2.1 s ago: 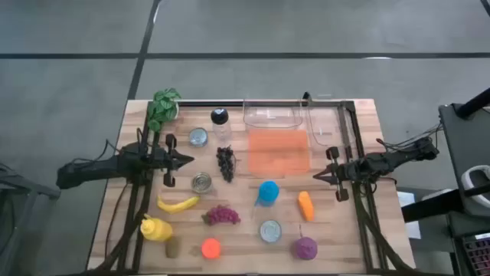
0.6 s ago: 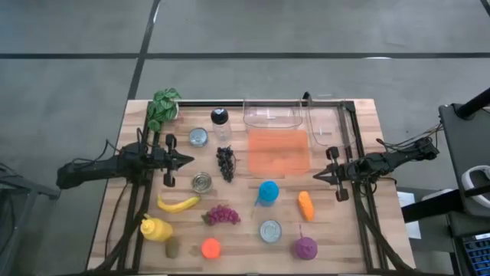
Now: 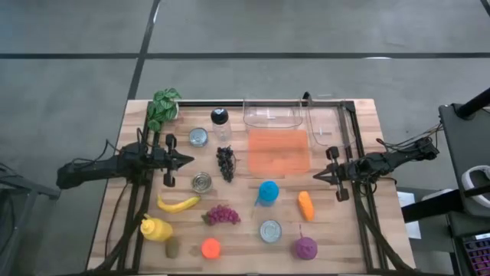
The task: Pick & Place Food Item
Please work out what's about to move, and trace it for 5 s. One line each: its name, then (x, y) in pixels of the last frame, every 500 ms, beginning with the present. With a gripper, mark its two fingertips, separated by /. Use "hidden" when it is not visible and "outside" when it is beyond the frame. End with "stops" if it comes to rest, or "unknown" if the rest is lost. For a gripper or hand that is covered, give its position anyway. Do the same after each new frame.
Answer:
robot's right gripper: (313, 178)/(313, 178) (315, 176)/(315, 176) (332, 163)/(332, 163) (352, 149)/(352, 149) (324, 154)/(324, 154) (306, 160)/(306, 160) (288, 174)/(287, 164) (270, 190)/(269, 178) (264, 192)/(264, 181) (266, 194)/(265, 184) (265, 194)/(265, 186)

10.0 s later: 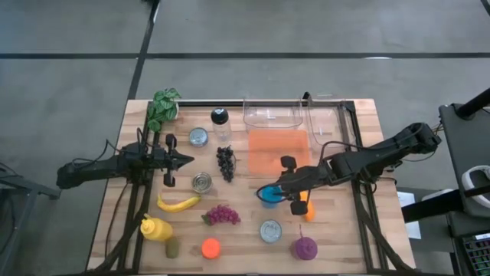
blue squeeze bottle: (271, 195) (271, 195) (271, 195) (271, 195) (272, 193) (273, 184) (281, 159) (294, 128) (318, 104) (332, 94) (335, 96)
robot's right gripper: (273, 194)/(272, 188) (272, 193)/(272, 190) (272, 193)/(272, 190) (273, 193)/(272, 189) (273, 192)/(272, 188) (280, 180)/(280, 177) (293, 154)/(293, 151) (305, 119)/(306, 116) (330, 90)/(332, 89) (343, 80)/(346, 80) (342, 80)/(345, 80)

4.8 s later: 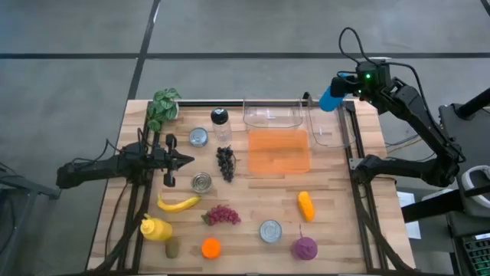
blue squeeze bottle: (335, 94) (336, 100) (337, 104) (334, 105) (333, 107) stops
robot's right gripper: (342, 79)/(345, 79) (342, 81)/(345, 81) (344, 88)/(347, 89) (341, 90)/(344, 91) (340, 92)/(344, 93) (340, 92)/(344, 93) (340, 93)/(344, 94) (339, 94)/(343, 95) (338, 93)/(345, 96) (337, 86)/(346, 87) (318, 96)/(320, 96)

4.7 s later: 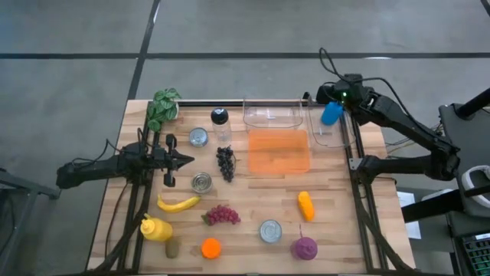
robot's right gripper: (331, 86)/(338, 87) (311, 106)/(311, 106) (302, 124)/(302, 124) (294, 157)/(294, 157) (294, 167)/(294, 167) (293, 167)/(294, 167) (292, 171)/(295, 164) (293, 173)/(297, 163) (298, 179)/(306, 167) (301, 186)/(311, 177) (302, 196)/(312, 188)

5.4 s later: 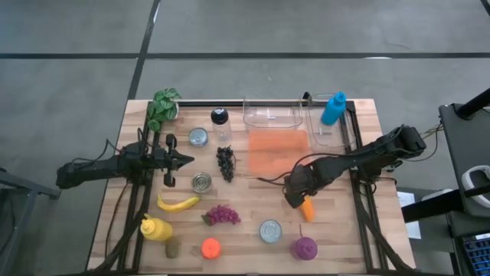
orange toy carrot: (305, 205) (306, 207) (307, 208) (308, 206) (303, 200) (294, 187) hidden (286, 116) (287, 111) (287, 113) hidden
robot's right gripper: (298, 199)/(308, 192) (297, 203)/(307, 196) (298, 205)/(308, 197) (299, 203)/(306, 198) (292, 200)/(299, 194) (280, 182)/(287, 176) (270, 146)/(278, 140) (279, 107)/(288, 104) (283, 102)/(291, 101) (287, 102)/(296, 101) (287, 105)/(296, 105)

